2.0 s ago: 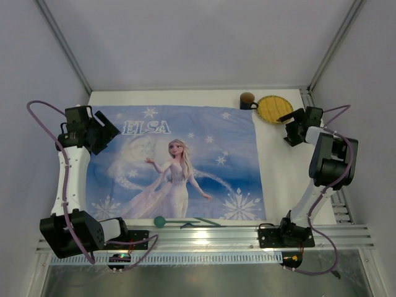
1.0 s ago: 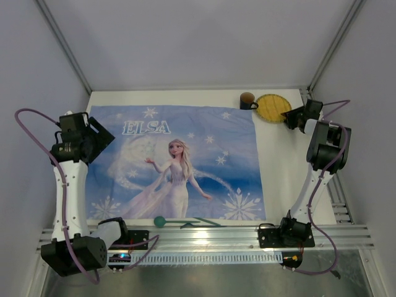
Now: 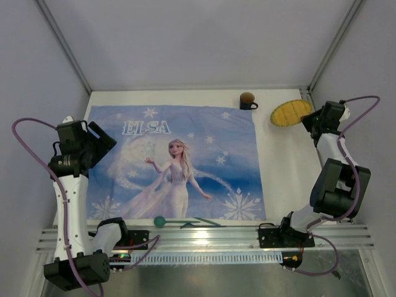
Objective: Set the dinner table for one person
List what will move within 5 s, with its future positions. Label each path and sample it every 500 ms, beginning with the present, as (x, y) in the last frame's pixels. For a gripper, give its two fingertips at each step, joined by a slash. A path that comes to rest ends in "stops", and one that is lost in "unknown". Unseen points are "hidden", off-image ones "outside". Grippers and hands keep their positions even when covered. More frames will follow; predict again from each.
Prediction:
round yellow woven plate: (291, 113) (249, 132) (207, 150) (180, 162) (167, 159) (157, 157) (157, 157) (159, 159) stops
robot's left gripper: (102, 154)/(115, 141) (105, 155)/(118, 142) (105, 158)/(116, 145) (95, 163)/(107, 149) (94, 171)/(106, 156) (94, 174)/(106, 160) (95, 176)/(107, 162) (95, 177)/(108, 163) (96, 179)/(108, 164) (97, 180)/(110, 166) (99, 179)/(112, 165)
robot's right gripper: (302, 118)/(303, 119) (277, 123)/(278, 124) (218, 135)/(218, 135) (191, 156)/(192, 156) (172, 145)/(172, 145) (170, 149)/(170, 149) (171, 152)/(172, 152) (174, 153)/(175, 153) (172, 151)/(179, 154) (173, 147)/(186, 149) (205, 127)/(226, 125)

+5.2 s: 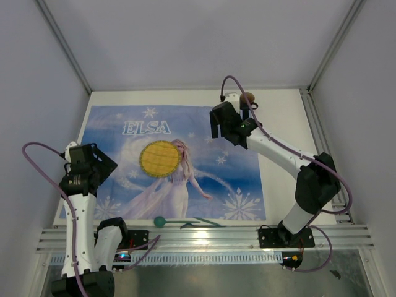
robot's right gripper: (219, 130)/(240, 128) (231, 119)/(252, 119) (247, 93)/(266, 99) (250, 103)/(264, 112) (245, 101)/(257, 110) (244, 100)/(254, 108) (243, 102)/(254, 110) (243, 102)/(253, 110) (244, 104)/(251, 110) (245, 108)/(250, 111) (245, 111)/(247, 112)

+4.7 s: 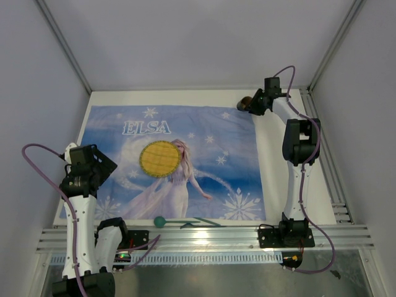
dark mug with brown interior: (245, 104) (243, 105) (243, 105) (243, 103) (242, 107) (239, 114) (230, 120) (224, 125) (225, 131) stops
robot's right gripper: (245, 109)/(248, 112) (245, 111)/(246, 112) (245, 110)/(246, 111) (248, 107)/(248, 107) (246, 91)/(246, 91) (245, 117)/(246, 118) (237, 123)/(238, 123) (230, 126)/(231, 126) (231, 134)/(232, 134) stops

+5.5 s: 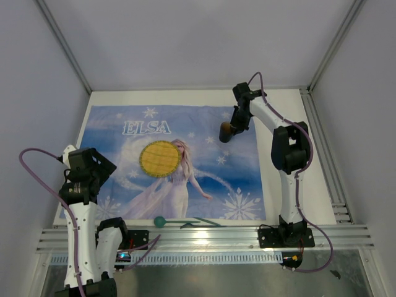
dark mug with brown interior: (226, 132) (228, 132) (228, 132) (230, 134) (230, 135) (230, 135) (230, 135) (230, 133) (229, 133) (223, 131) (219, 128)
robot's right gripper: (233, 134)/(234, 135) (235, 134)/(236, 135) (233, 135)/(240, 137) (234, 139)/(242, 142) (233, 130)/(241, 133) (233, 127)/(242, 129) (234, 129)/(243, 131) (239, 131)/(239, 131) (239, 131)/(239, 131) (229, 126)/(229, 126) (226, 124)/(226, 124)

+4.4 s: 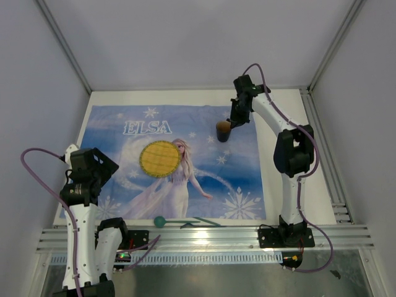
robot's right gripper: (231, 127)/(231, 127) (226, 124)/(226, 124) (226, 124)/(226, 124) (225, 130)/(225, 130) (221, 130)/(228, 131) (221, 130)/(228, 131) (222, 123)/(229, 124) (226, 152)/(234, 150) (211, 187)/(216, 183) (204, 213)/(208, 207) (209, 218)/(213, 213)

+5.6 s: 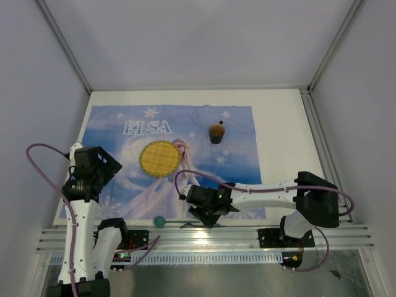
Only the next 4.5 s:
green plastic knife: (208, 222) (207, 220) (206, 220) (206, 221) (205, 222) (204, 222) (204, 225) (205, 228) (207, 216) (206, 193)
robot's right gripper: (206, 225)/(208, 220) (205, 226)/(207, 221) (200, 221)/(203, 217) (205, 223)/(207, 219) (204, 223)/(206, 219) (204, 221)/(205, 220) (209, 225)/(209, 225) (215, 237)/(215, 236) (213, 224)/(214, 223) (217, 189)/(218, 188)

